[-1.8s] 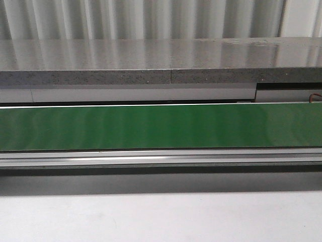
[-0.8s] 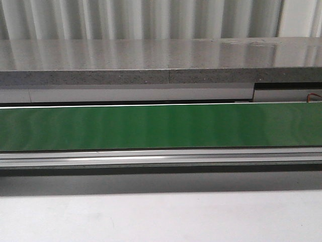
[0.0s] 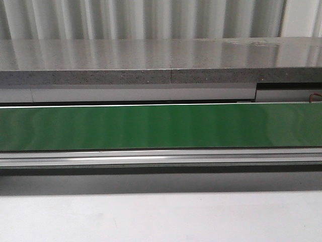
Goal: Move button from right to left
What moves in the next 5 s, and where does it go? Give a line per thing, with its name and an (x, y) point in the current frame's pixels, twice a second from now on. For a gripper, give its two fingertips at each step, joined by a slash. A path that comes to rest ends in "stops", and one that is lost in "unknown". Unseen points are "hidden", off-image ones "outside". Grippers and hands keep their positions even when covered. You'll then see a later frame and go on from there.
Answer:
yellow push button with blue base: hidden hidden hidden hidden hidden (308, 111) (297, 113) (280, 114) (261, 114) (242, 114) (223, 115)

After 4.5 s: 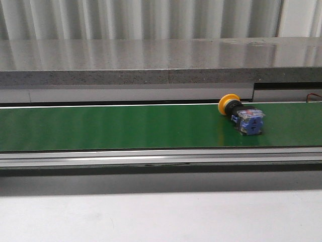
yellow push button with blue base: (242, 114) (223, 115) (204, 115) (185, 116) (165, 116) (146, 117) (128, 117) (110, 118) (93, 118) (75, 118) (59, 109)
robot's left gripper: outside outside outside outside outside outside outside outside (51, 101)/(94, 92) (62, 124)/(101, 119) (65, 132)/(84, 132)

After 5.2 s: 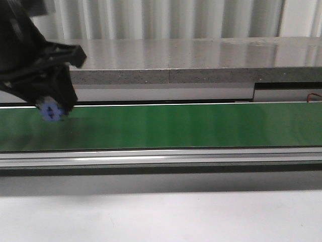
robot's left gripper: (50, 113)/(70, 113) outside outside outside outside outside outside outside stops

